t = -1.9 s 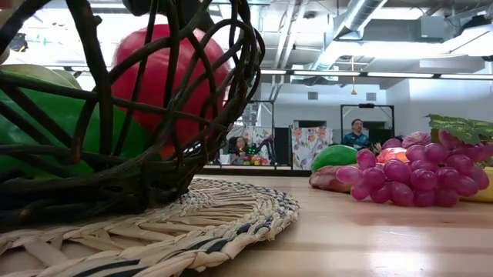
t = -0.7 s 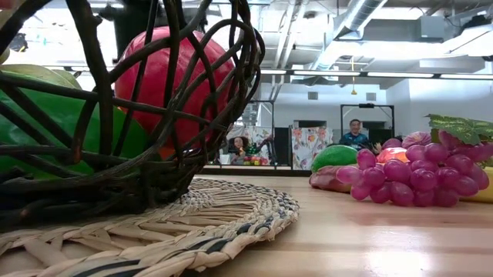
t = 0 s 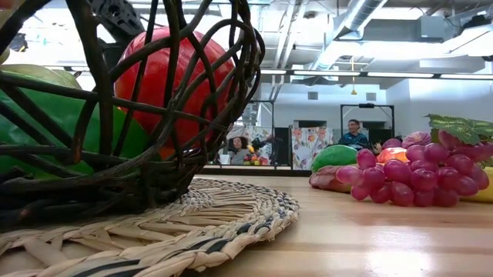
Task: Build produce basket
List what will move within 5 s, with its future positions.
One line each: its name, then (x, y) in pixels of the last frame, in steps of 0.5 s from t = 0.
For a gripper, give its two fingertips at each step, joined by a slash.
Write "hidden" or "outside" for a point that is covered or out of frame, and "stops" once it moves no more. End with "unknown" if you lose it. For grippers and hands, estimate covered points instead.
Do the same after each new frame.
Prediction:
red-green elongated vegetable: hidden hidden hidden (177, 4) (69, 25) (17, 48) hidden hidden hidden hidden hidden
green avocado: (336, 160) (336, 160) (336, 160) (336, 160) (336, 160) (336, 160) (336, 160) (336, 160) (337, 161) (337, 161) (333, 145)
robot's left gripper: (127, 164)/(149, 166) (148, 163)/(157, 162) (214, 97)/(220, 94) (185, 21)/(187, 12) (101, 56)/(105, 52) (26, 59)/(45, 51) (171, 25)/(190, 10) (300, 66)/(319, 58) (335, 121)/(351, 118) (334, 149)/(349, 149) (333, 126)/(342, 124)
robot's right gripper: outside/(387, 0) outside/(387, 0) outside/(387, 0) outside/(387, 1) outside/(387, 1) outside/(387, 1) outside/(393, 11) (394, 1)/(398, 15) stops

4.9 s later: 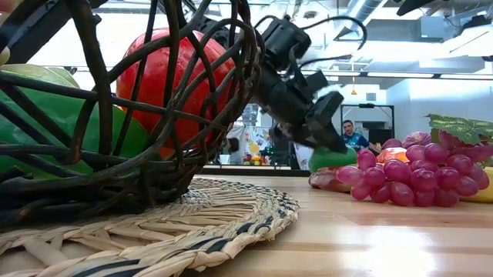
green avocado: (334, 160) (332, 83) (226, 51) (119, 19) (45, 23) hidden hidden hidden hidden hidden hidden
robot's left gripper: (332, 138)/(341, 137) (330, 62)/(339, 54) (236, 4)/outside (136, 1)/outside outside outside outside outside (271, 19)/outside (331, 86)/(359, 72) (375, 123)/(412, 118)

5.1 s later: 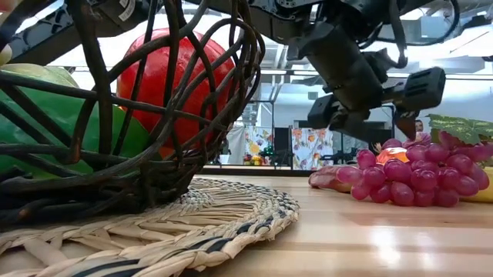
orange-red pepper: (394, 163) (394, 163) (377, 135) (361, 108) (320, 70) (186, 29) (96, 36) (70, 50) (55, 75) stops
yellow banana: (447, 183) (433, 181) stops
robot's left gripper: (373, 128)/(409, 124) (377, 146)/(415, 143) (380, 146)/(403, 145) (372, 122)/(385, 122) (328, 44)/(337, 42) outside (131, 34)/(130, 30) (119, 19)/(117, 15) (83, 57)/(76, 57) (207, 7)/outside (353, 48)/(367, 37)
robot's right gripper: (395, 4)/(399, 17) (395, 4)/(399, 17) (395, 4)/(399, 17) (395, 4)/(399, 17) (395, 4)/(400, 17) (396, 7)/(400, 19) (396, 14)/(400, 25) stops

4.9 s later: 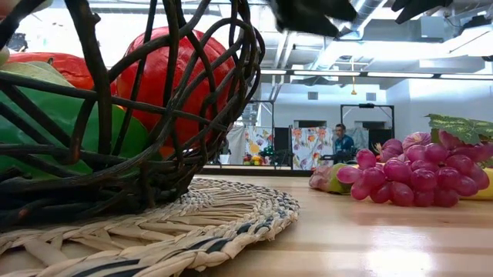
green cucumber: hidden hidden hidden hidden hidden hidden hidden hidden (350, 164) (317, 116) (291, 47)
robot's left gripper: (341, 27)/(355, 13) (339, 101)/(365, 94) (342, 126)/(370, 122) (329, 159)/(358, 154) (327, 164)/(360, 159) (262, 30)/(283, 25) outside outside outside outside (196, 11)/outside
robot's right gripper: (394, 13)/(399, 24) (394, 13)/(399, 25) (395, 13)/(399, 25) (394, 13)/(399, 24) (388, 18)/(395, 28) (372, 82)/(384, 86) (351, 137)/(367, 139) (355, 180)/(371, 179) (350, 171)/(357, 171) (309, 128)/(317, 135) (276, 20)/(276, 38)

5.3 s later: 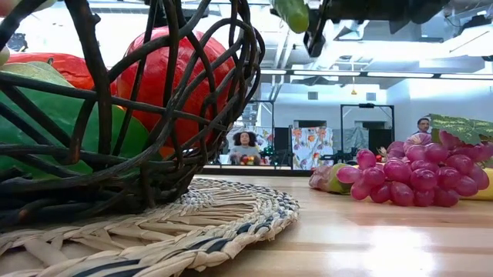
green cucumber: (289, 8) (288, 7) (287, 7) (286, 6) hidden hidden (134, 15) (124, 37) (86, 66) stops
yellow banana: (433, 181) (433, 181) (433, 181) (433, 181) (433, 181) (433, 181) (433, 181) (433, 181) (433, 181) (433, 181) (408, 162)
robot's left gripper: (213, 6)/outside outside outside outside outside outside outside outside outside outside outside
robot's right gripper: outside/(274, 12) outside outside/(268, 8) outside/(268, 9) outside/(271, 16) outside/(305, 34) outside/(313, 26) outside/(314, 34) (345, 58)/(344, 89) (401, 164)/(398, 171) (389, 182)/(388, 184)

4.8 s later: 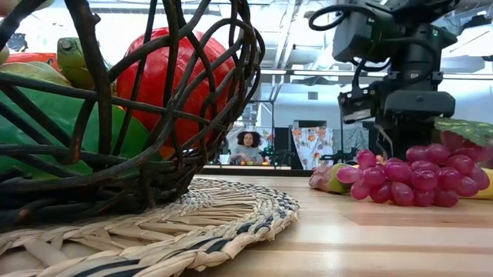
yellow banana: (433, 181) (370, 135) (343, 29) (327, 21) (312, 12) (312, 11) (292, 9) (192, 5) (132, 16) (119, 26) (117, 29)
red-green elongated vegetable: (334, 178) (320, 178) stops
robot's right gripper: (398, 194)/(396, 194) (351, 133)/(351, 139) (320, 7)/(317, 24) outside outside outside outside/(310, 0) outside/(338, 11) outside/(336, 27) (361, 72)/(354, 93) (338, 139)/(340, 147)

